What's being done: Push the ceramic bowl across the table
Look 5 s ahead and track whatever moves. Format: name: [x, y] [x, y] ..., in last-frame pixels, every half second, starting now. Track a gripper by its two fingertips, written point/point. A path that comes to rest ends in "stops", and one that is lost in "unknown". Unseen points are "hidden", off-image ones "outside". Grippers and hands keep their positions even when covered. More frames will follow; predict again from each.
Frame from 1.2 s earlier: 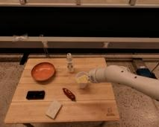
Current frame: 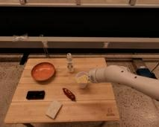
robot's right gripper: [75, 80]/[88, 72] [75, 80]/[88, 72] [75, 80]/[88, 72] [70, 78]/[81, 67] [53, 75]/[62, 63] [45, 78]/[50, 64] [44, 81]/[46, 67] [44, 85]/[44, 71] [45, 88]/[44, 75] [47, 90]/[45, 77] [49, 91]/[47, 79]

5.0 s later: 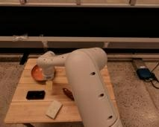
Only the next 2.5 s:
orange ceramic bowl: [43, 72] [45, 73] [48, 75] [51, 78] [54, 82] [56, 85]
robot's right gripper: [49, 91]/[47, 79] [51, 93]/[49, 80] [54, 95]/[51, 83] [56, 98]/[53, 86] [58, 104]/[55, 91] [62, 111]/[58, 97]

